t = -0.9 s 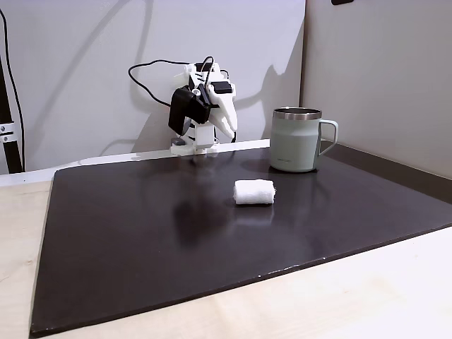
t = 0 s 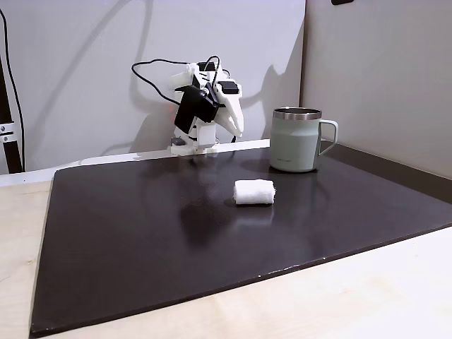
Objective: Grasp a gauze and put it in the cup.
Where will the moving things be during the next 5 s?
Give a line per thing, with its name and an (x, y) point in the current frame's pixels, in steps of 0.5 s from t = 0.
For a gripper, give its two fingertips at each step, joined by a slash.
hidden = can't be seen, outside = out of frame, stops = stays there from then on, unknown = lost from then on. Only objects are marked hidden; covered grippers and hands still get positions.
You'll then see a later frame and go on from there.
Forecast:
white gauze roll: (254, 192) (254, 192) (254, 192) (254, 192) (255, 192) (256, 192) (257, 192) (278, 148) (279, 75) (295, 77) (299, 95)
white robot gripper: (242, 133)/(239, 136) (247, 120)/(245, 126) (249, 145)/(246, 146) (250, 178)/(245, 174) (250, 194)/(246, 188) (250, 198)/(247, 192) (251, 203)/(248, 196) (272, 159)/(268, 156) (276, 84)/(269, 86) (297, 84)/(288, 86) (305, 99)/(290, 103)

